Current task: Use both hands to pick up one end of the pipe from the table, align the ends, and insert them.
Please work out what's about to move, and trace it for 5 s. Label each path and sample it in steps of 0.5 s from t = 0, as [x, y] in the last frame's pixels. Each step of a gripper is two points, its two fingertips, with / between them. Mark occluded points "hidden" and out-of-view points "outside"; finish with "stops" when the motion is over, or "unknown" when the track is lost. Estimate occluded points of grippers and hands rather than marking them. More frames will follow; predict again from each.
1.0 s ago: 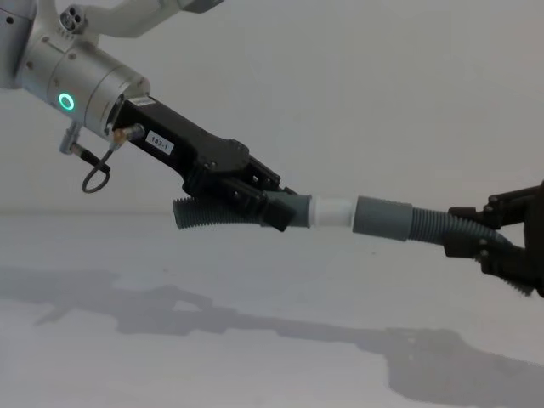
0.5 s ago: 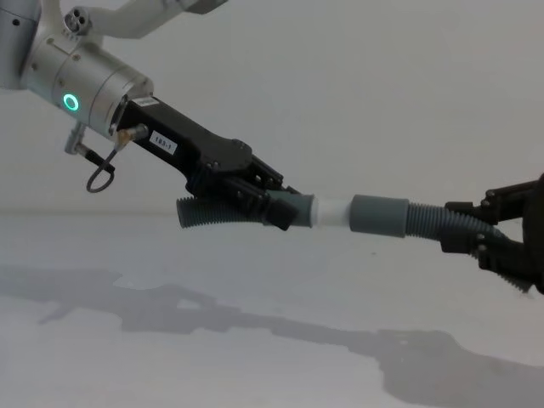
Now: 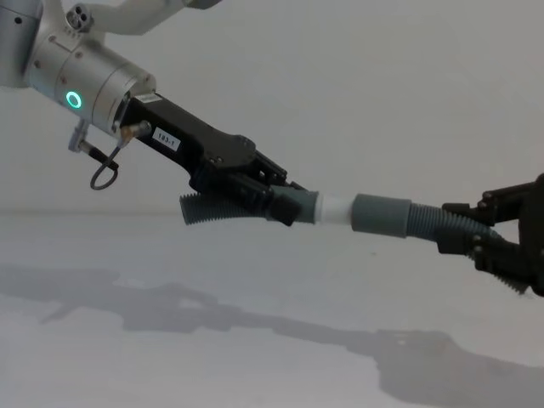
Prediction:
gray corrugated pipe with white connector: [271, 206] [269, 204] [270, 204] [276, 207] [278, 208] [267, 216] [255, 222] [248, 224] [247, 225] [251, 223] [255, 222]
gray corrugated pipe with wide socket: [441, 227] [440, 227] [439, 224] [438, 219] [437, 217] [439, 221] [439, 223] [438, 221] [434, 217] [433, 215] [431, 213]
robot's left gripper: [309, 203]/[301, 214] [310, 200]/[302, 211] [309, 200]/[301, 211] [315, 198]/[306, 209] [315, 198]/[307, 209] [306, 206]/[299, 217] [283, 220]/[276, 232] [277, 222]/[270, 234] [281, 221]/[274, 233] [285, 220]/[279, 232] [287, 218]/[281, 230]
robot's right gripper: [435, 235]/[439, 218] [432, 234]/[436, 218] [430, 232]/[434, 215] [428, 229]/[433, 213] [429, 227]/[434, 211] [434, 229]/[439, 213] [440, 236]/[445, 220] [438, 232]/[443, 216] [433, 225]/[438, 208] [431, 224]/[436, 207] [429, 223]/[434, 205]

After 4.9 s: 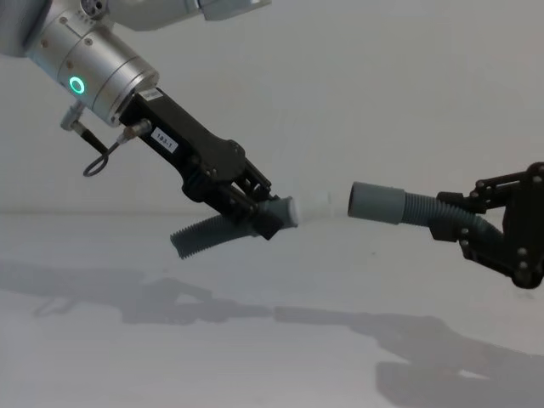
gray corrugated pipe with white connector: [254, 222] [257, 221] [261, 220] [264, 220] [267, 220] [266, 221] [266, 222] [266, 223] [272, 222] [277, 221] [279, 220]
gray corrugated pipe with wide socket: [432, 213] [430, 210] [430, 210] [430, 213] [431, 212] [429, 212] [426, 212] [424, 213] [421, 214] stops
robot's left gripper: [287, 218]/[280, 230] [291, 217]/[284, 229] [295, 217]/[288, 229] [297, 216]/[291, 228] [301, 217]/[295, 229] [305, 217]/[299, 229] [303, 217]/[297, 228] [300, 223]/[293, 234] [307, 223]/[299, 234] [313, 221]/[305, 232] [315, 221]/[307, 232]
robot's right gripper: [429, 224]/[435, 206] [428, 221]/[433, 202] [427, 221]/[433, 202] [428, 226]/[433, 206] [428, 224]/[433, 204] [426, 224]/[432, 205] [424, 226]/[429, 205] [421, 224]/[426, 204] [418, 224]/[423, 203] [416, 227]/[421, 207] [415, 229]/[420, 208]

